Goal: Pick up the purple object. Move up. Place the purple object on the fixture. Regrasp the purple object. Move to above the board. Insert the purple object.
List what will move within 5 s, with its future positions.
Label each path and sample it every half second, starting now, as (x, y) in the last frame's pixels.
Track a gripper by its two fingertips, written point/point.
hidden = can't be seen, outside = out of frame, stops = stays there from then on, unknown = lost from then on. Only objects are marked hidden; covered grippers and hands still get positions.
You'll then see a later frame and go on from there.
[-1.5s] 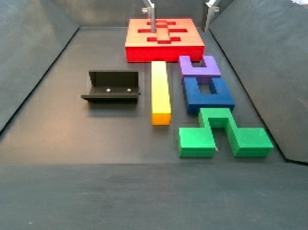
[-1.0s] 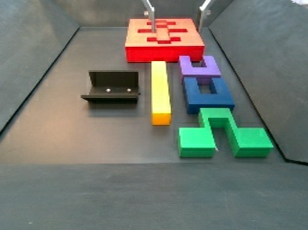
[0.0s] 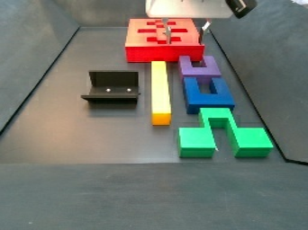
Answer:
purple U-shaped block: (199, 70) (199, 70) (199, 70) (199, 70) (197, 70) (198, 70) (200, 70) (198, 69) (194, 60) (186, 53) (172, 51)
gripper: (168, 43)/(198, 43) (165, 51)/(193, 51) (166, 59)/(194, 59) (167, 61)/(194, 61) (174, 62)/(186, 62) (175, 63)/(187, 63) (177, 63)/(189, 63) (174, 59)/(187, 59) (175, 46)/(188, 46) (161, 43)/(175, 44) (147, 39)/(161, 41)

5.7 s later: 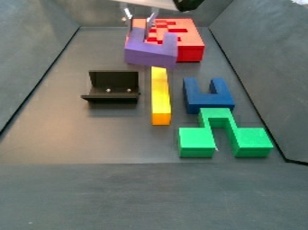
purple U-shaped block: (151, 49) (139, 50) (129, 54) (125, 58) (122, 60) (119, 60) (114, 61) (113, 64) (108, 67) (108, 72) (109, 75)
gripper: (129, 34)/(145, 37) (116, 35)/(132, 38) (107, 36)/(123, 40) (106, 42)/(122, 43) (98, 43)/(115, 44) (95, 42)/(111, 43) (89, 41)/(106, 42) (88, 48)/(104, 48) (81, 48)/(97, 49) (83, 54)/(99, 55) (86, 58)/(102, 59)

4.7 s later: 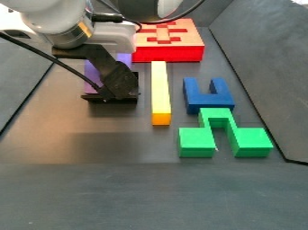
gripper: (83, 55)/(100, 57) (87, 58)/(102, 59) (82, 60)/(111, 61) (73, 55)/(108, 56) (71, 58)/(106, 58) (72, 63)/(106, 62) (73, 67)/(107, 64) (73, 58)/(108, 55) (76, 52)/(110, 49) (74, 56)/(108, 54) (77, 64)/(109, 63)

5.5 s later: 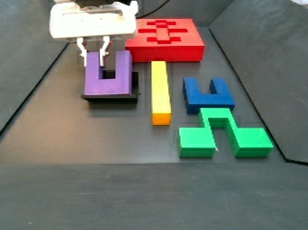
purple U-shaped block: (108, 74) (106, 74) (105, 74) (106, 75) (95, 25) hidden hidden hidden hidden hidden hidden
gripper: (84, 67)/(104, 66) (85, 65)/(100, 65) (84, 66)/(99, 66) (85, 67)/(99, 67) (71, 22)/(89, 22) outside outside outside outside outside outside

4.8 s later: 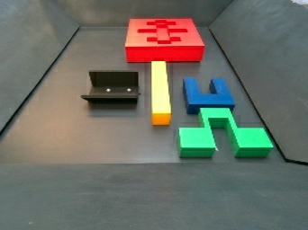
purple U-shaped block: hidden hidden (157, 0) (157, 3) (157, 8) (158, 11) (160, 11) (161, 12) (163, 12) (163, 12) (163, 15)
gripper: outside outside outside outside outside outside/(155, 0) outside outside (146, 0)/(157, 1) outside/(157, 0) (146, 2)/(157, 3)

